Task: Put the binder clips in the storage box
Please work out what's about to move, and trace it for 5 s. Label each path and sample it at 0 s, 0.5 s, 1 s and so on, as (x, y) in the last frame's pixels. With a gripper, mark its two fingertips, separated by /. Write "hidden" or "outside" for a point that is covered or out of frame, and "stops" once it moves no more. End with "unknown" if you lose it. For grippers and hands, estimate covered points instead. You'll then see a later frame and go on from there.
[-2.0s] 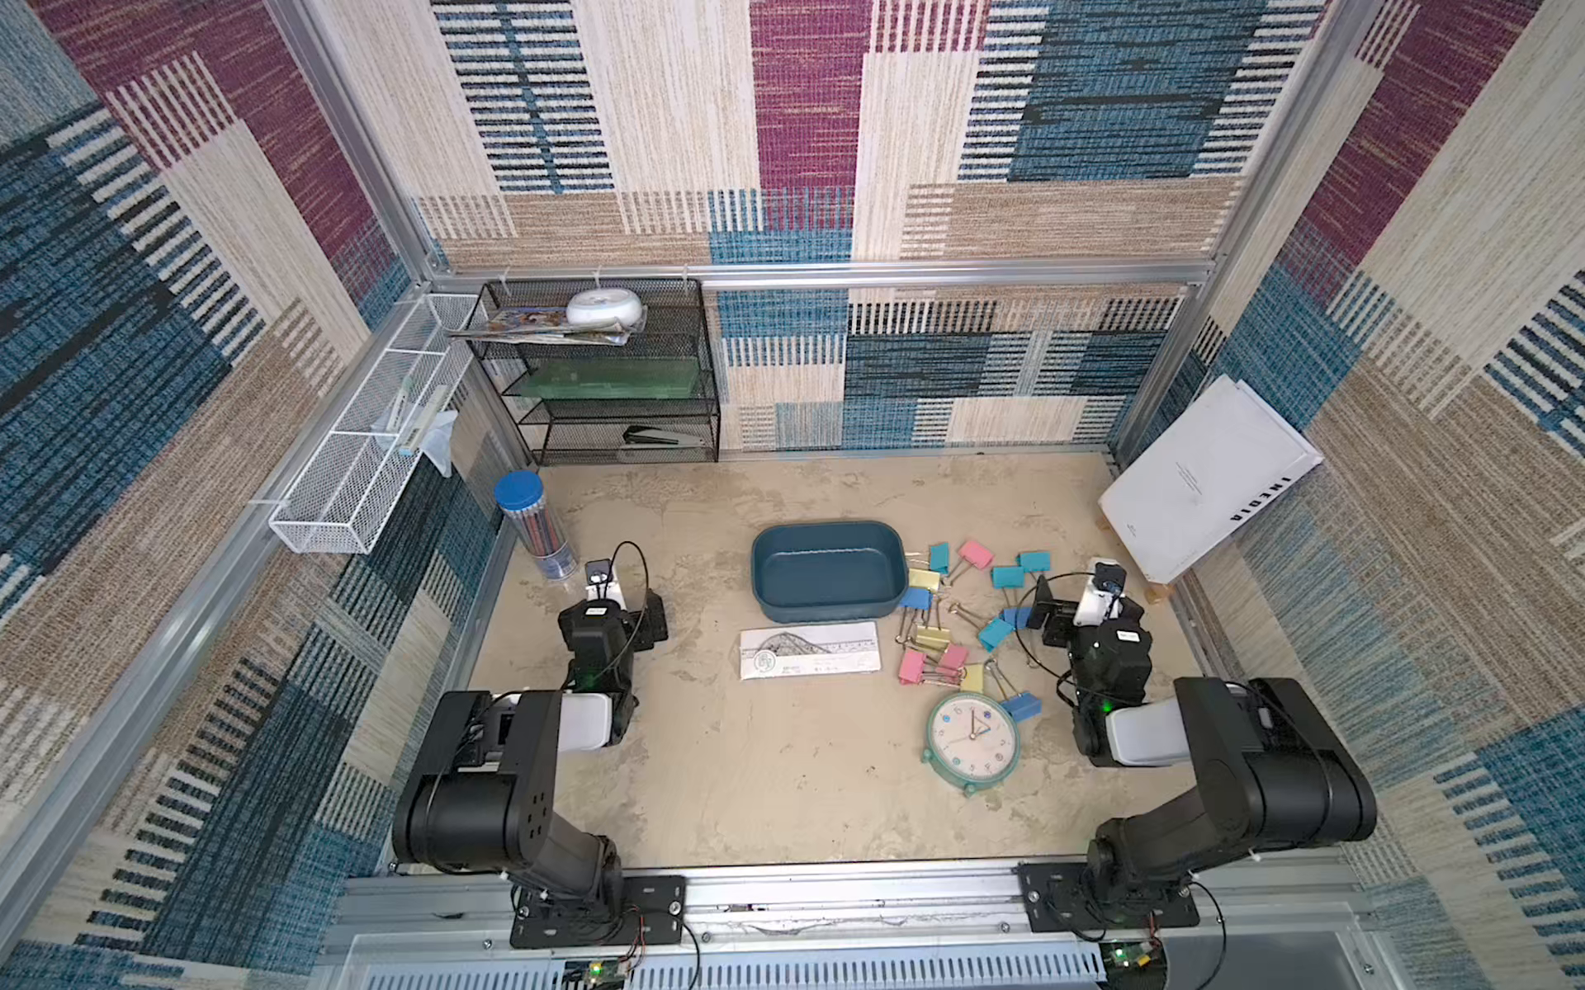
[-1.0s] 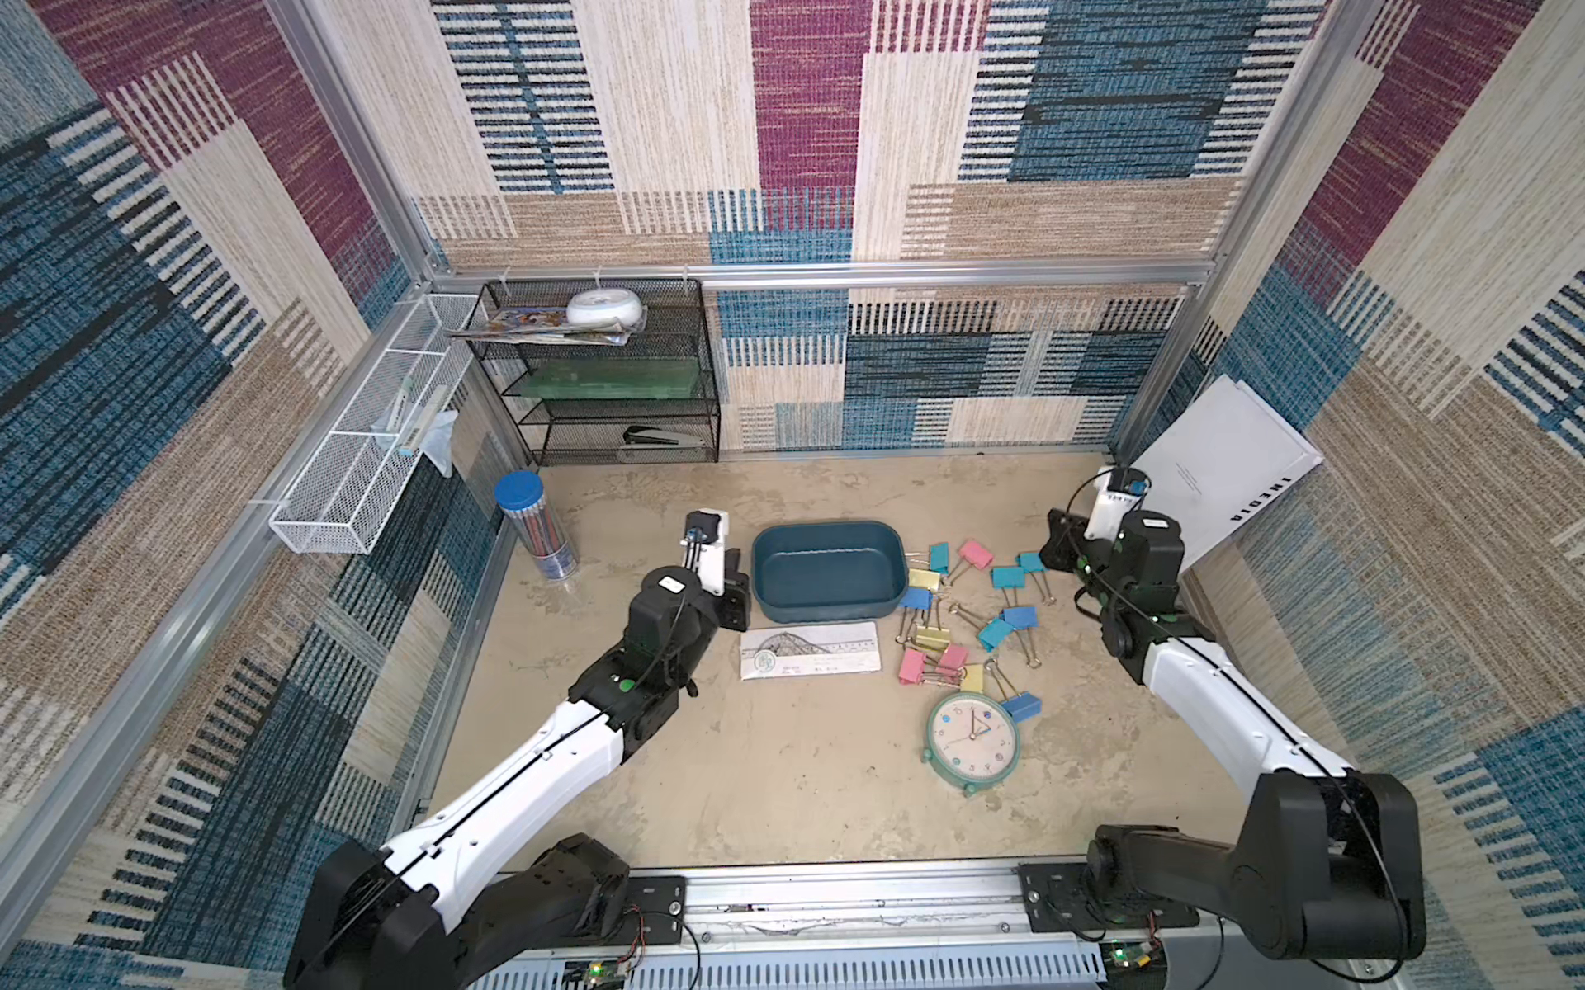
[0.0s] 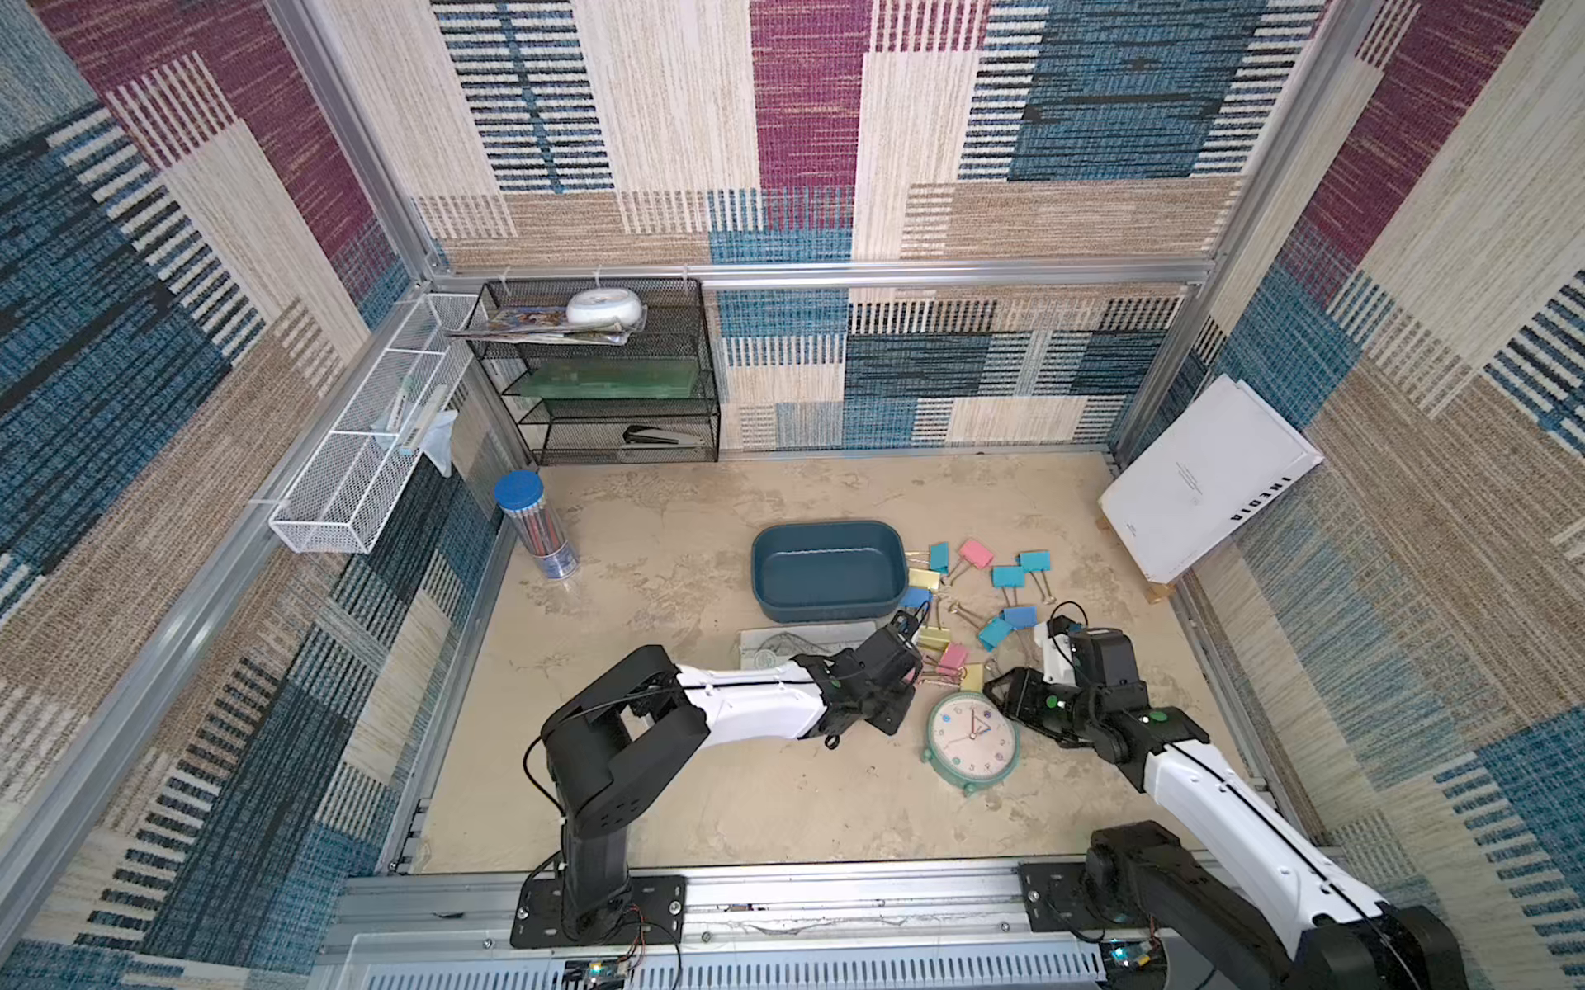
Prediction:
round green clock: (971, 740) (952, 751) (891, 767) (744, 734) (689, 718) (686, 718) (674, 718) (644, 719) (627, 720) stops
flat white ruler pack: (810, 651) (804, 651) (759, 644) (703, 621) (703, 621) (703, 621) (701, 619) stops
robot's left gripper: (891, 689)/(894, 691) (879, 660)/(882, 661) (819, 661)/(822, 662) (714, 643)/(735, 643) (680, 628)/(707, 625) (794, 681)/(798, 682) (741, 674)/(744, 673) (733, 645)/(750, 642) (755, 564)/(777, 562) (760, 558)/(776, 557) (740, 559)/(769, 558)
robot's right gripper: (985, 688)/(1004, 698) (970, 712)/(992, 719) (920, 749)/(942, 755) (763, 712)/(787, 714) (712, 659)/(736, 658) (892, 595)/(920, 599) (904, 586)/(934, 588) (898, 579)/(929, 581) (882, 555)/(911, 558) (869, 566)/(888, 568) (875, 568)/(893, 569)

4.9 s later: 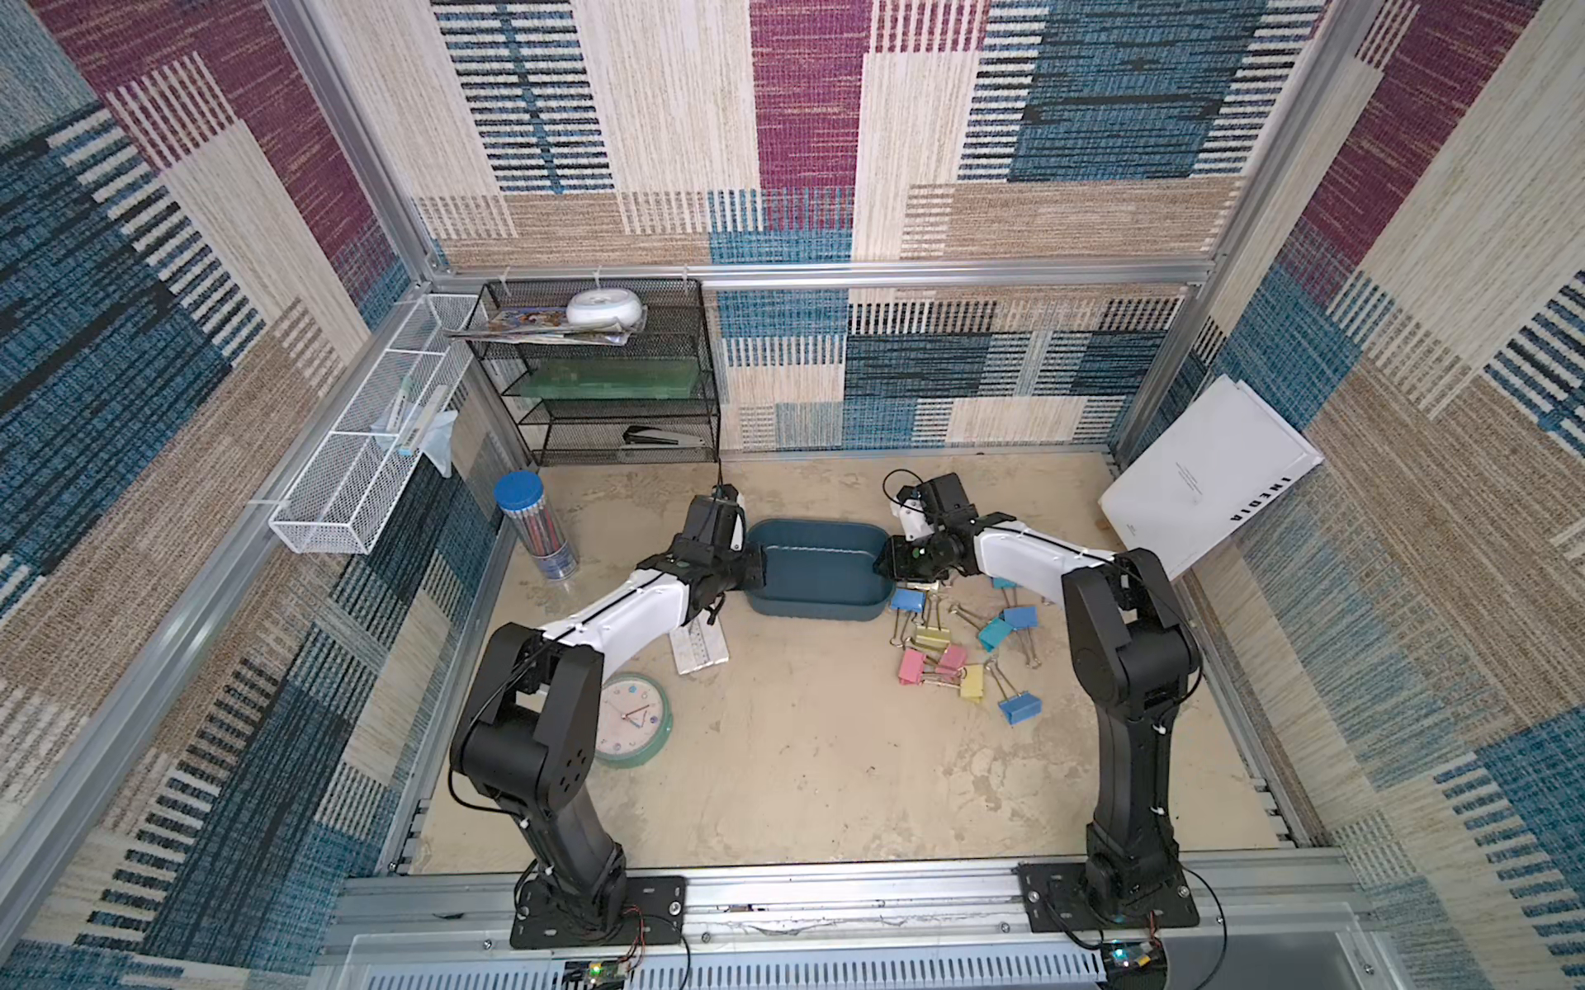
dark teal storage box: (817, 567) (821, 571) (821, 621) (822, 740) (815, 755) stops
robot's left gripper: (745, 561)/(768, 559) (748, 573)/(771, 574) (745, 595)/(750, 595) (733, 749)/(742, 749) (703, 775)/(738, 773) (705, 746)/(758, 746) stops
robot's right gripper: (875, 568)/(893, 569) (877, 568)/(894, 569) (880, 590)/(891, 590) (892, 719)/(904, 717) (902, 710)/(939, 707) (1020, 667)/(1042, 677) (1050, 693)/(1052, 695) (1022, 707)/(1024, 708) (985, 685)/(1016, 703) (973, 690)/(1009, 706) (988, 702)/(1029, 718)

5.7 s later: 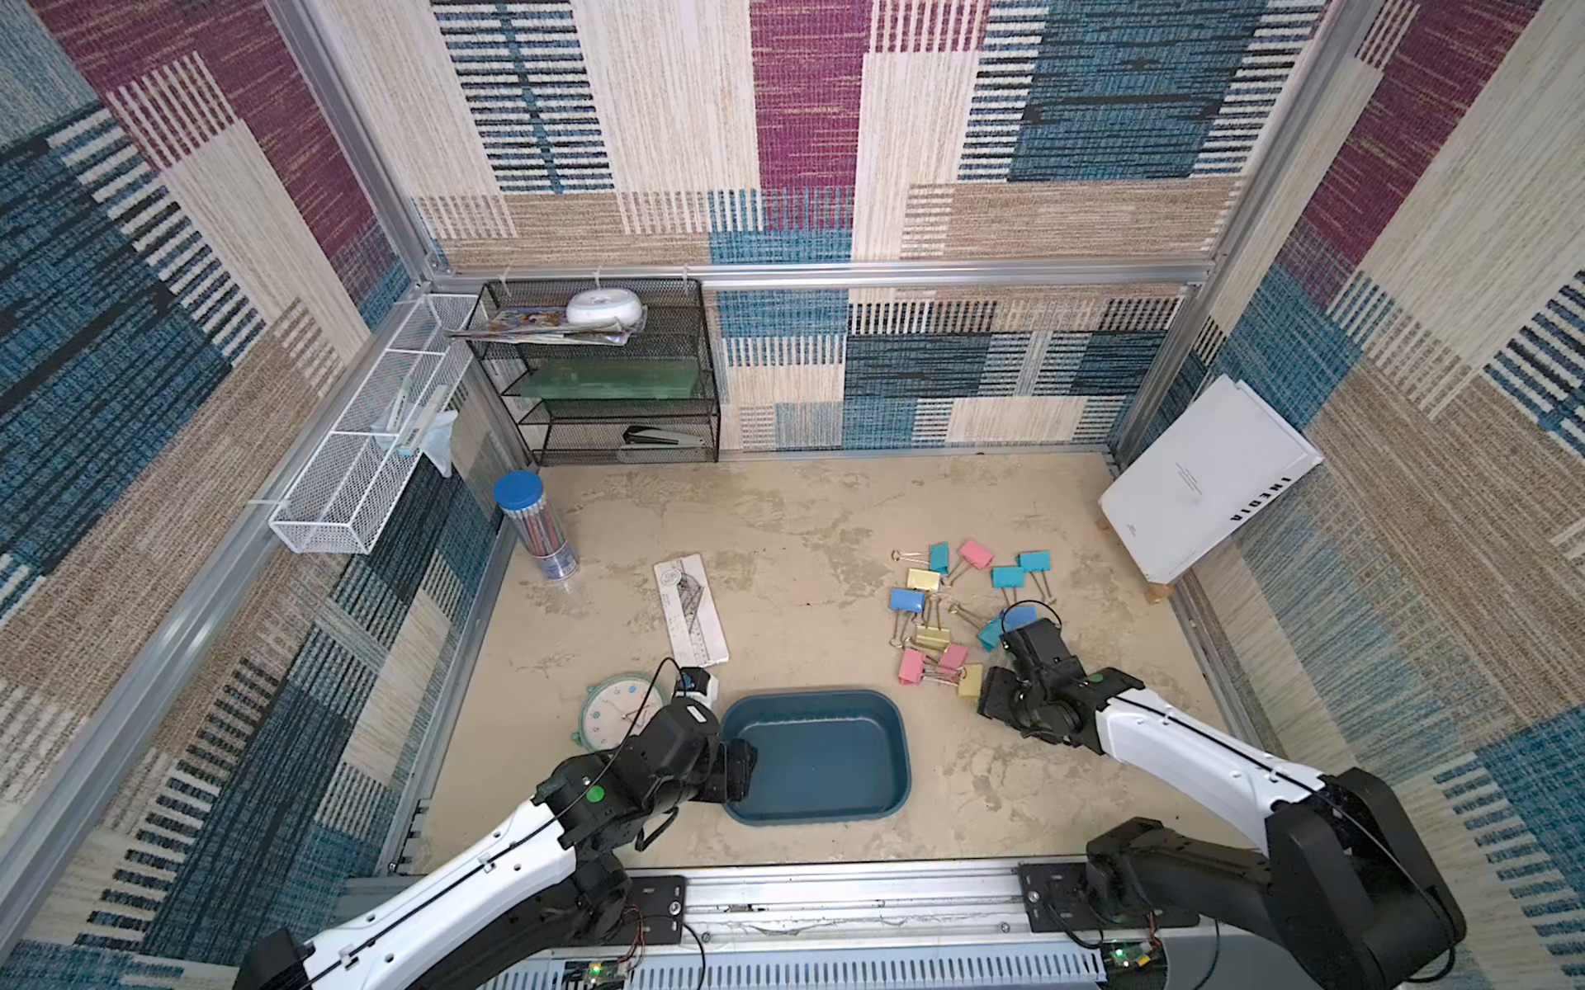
blue binder clip: hidden hidden hidden hidden hidden (896, 661) (845, 723) (850, 756) stops
robot's right gripper: (984, 696)/(1024, 713) (979, 684)/(1019, 702) (980, 678)/(1019, 695) (988, 684)/(1017, 695) (987, 677)/(1019, 687) (891, 660)/(922, 660) (829, 746)/(859, 737) (832, 737)/(871, 721) (993, 602)/(1043, 617) (1021, 539)/(1069, 552) (1020, 547)/(1065, 556)

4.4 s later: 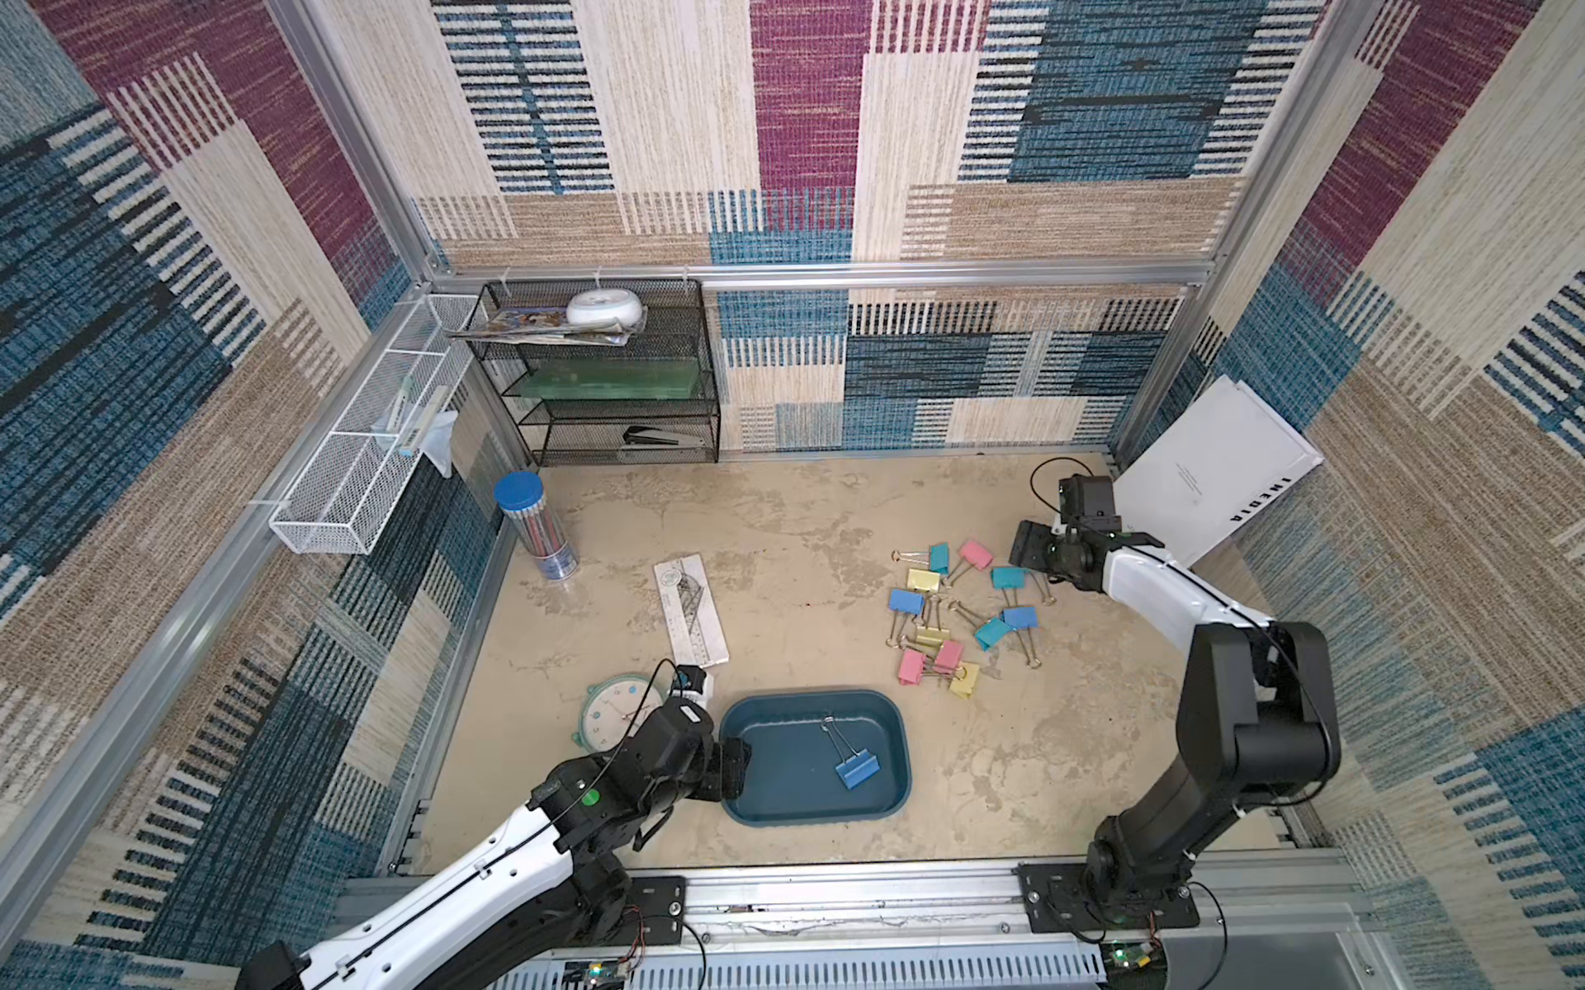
teal binder clip: (1035, 567) (1035, 567) (1035, 567) (1042, 555) (1040, 545) (880, 593) (795, 699) (775, 741) stops
robot's right gripper: (1020, 546)/(1069, 561) (1019, 546)/(1065, 554) (1016, 550)/(1060, 559) (1025, 558)/(1060, 564) (1036, 522)/(1066, 528) (865, 578)/(891, 571) (765, 712)/(789, 694) (752, 743)/(785, 711) (863, 579)/(920, 581) (877, 591)/(930, 596) (877, 597)/(924, 600)

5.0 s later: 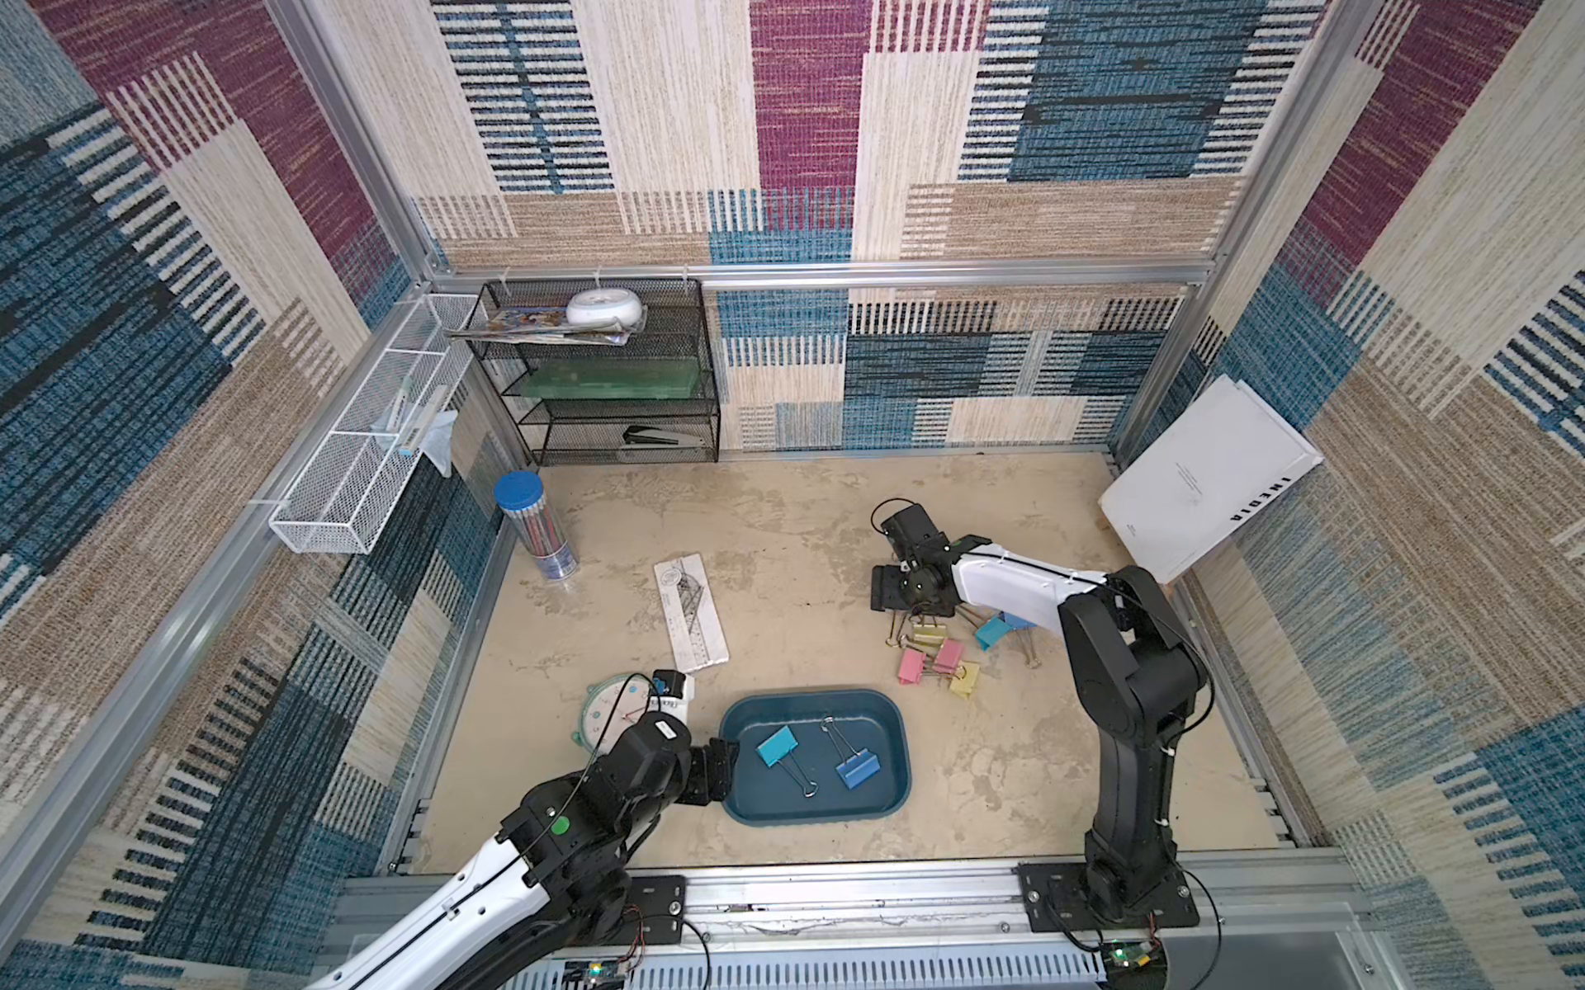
blue binder clip: (901, 606) (894, 606) (892, 606) (900, 608) (903, 613) (902, 608) (878, 591) (838, 634) (816, 725) (818, 755) (820, 757)
robot's right gripper: (878, 597)/(925, 601) (874, 597)/(919, 598) (873, 596)/(913, 595) (887, 594)/(922, 591) (892, 598)/(924, 595) (891, 593)/(921, 590) (866, 566)/(897, 562) (824, 605)/(855, 595) (779, 717)/(808, 699) (790, 660)/(850, 631) (893, 560)/(952, 561)

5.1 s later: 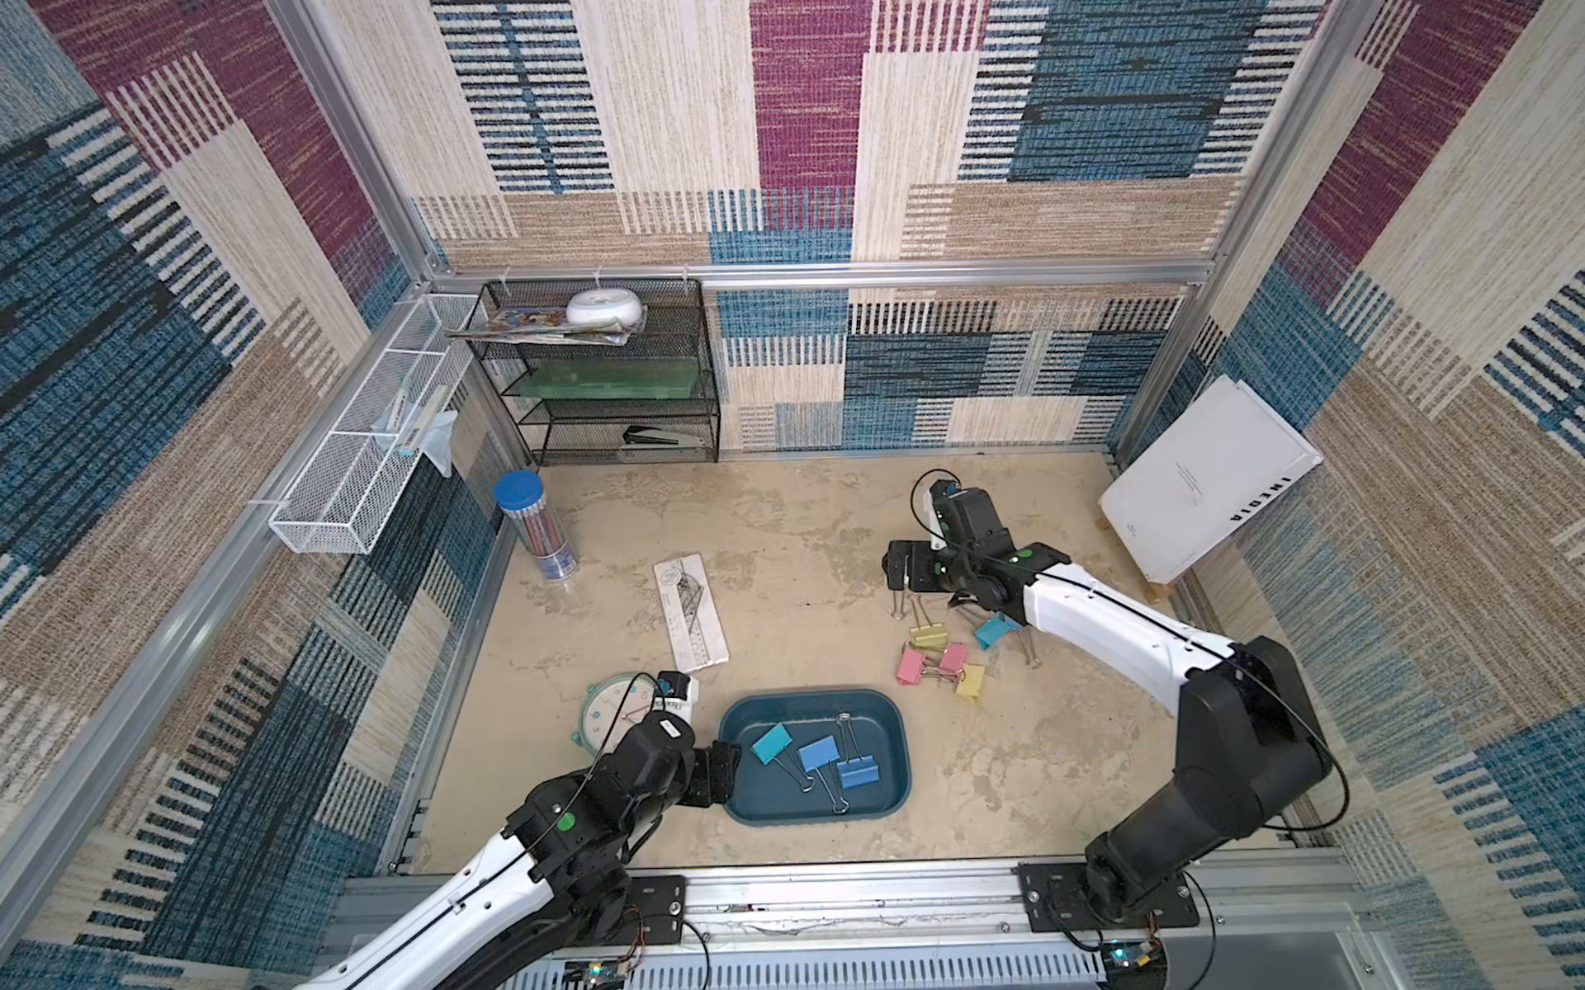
yellow binder clip: (899, 579) (899, 579) (901, 581) (903, 580) (878, 593) (835, 611) (812, 733) (840, 738) (843, 726) stops
robot's right gripper: (887, 561)/(944, 562) (875, 572)/(931, 572) (876, 580)/(924, 580) (881, 573)/(917, 573) (884, 568)/(914, 568) (817, 596)/(847, 585) (798, 724)/(824, 701) (826, 729)/(853, 708) (818, 706)/(860, 677) (942, 580)/(993, 585) (981, 584)/(1033, 585)

